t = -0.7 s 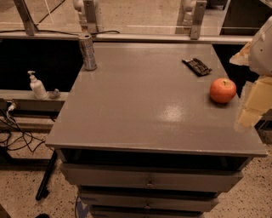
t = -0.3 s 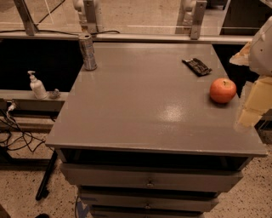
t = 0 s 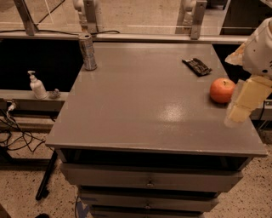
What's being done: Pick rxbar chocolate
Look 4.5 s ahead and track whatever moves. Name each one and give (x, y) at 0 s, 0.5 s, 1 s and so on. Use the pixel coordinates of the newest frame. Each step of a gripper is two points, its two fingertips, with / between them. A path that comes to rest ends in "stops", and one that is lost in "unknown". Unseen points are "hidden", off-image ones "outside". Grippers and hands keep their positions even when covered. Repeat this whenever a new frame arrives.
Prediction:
black rxbar chocolate bar: (197, 67) (197, 67) (197, 67) (197, 67) (197, 67) (197, 67) (197, 67) (198, 67) (193, 65) (183, 58)
robot gripper: (230, 124)/(227, 60) (213, 110)/(224, 58) (202, 98)/(221, 56) (194, 89)/(216, 55) (190, 84)/(211, 56) (189, 80)/(210, 57) (195, 73)/(207, 60) (200, 69)/(204, 64) (195, 66)/(198, 62) (186, 60)/(188, 56)

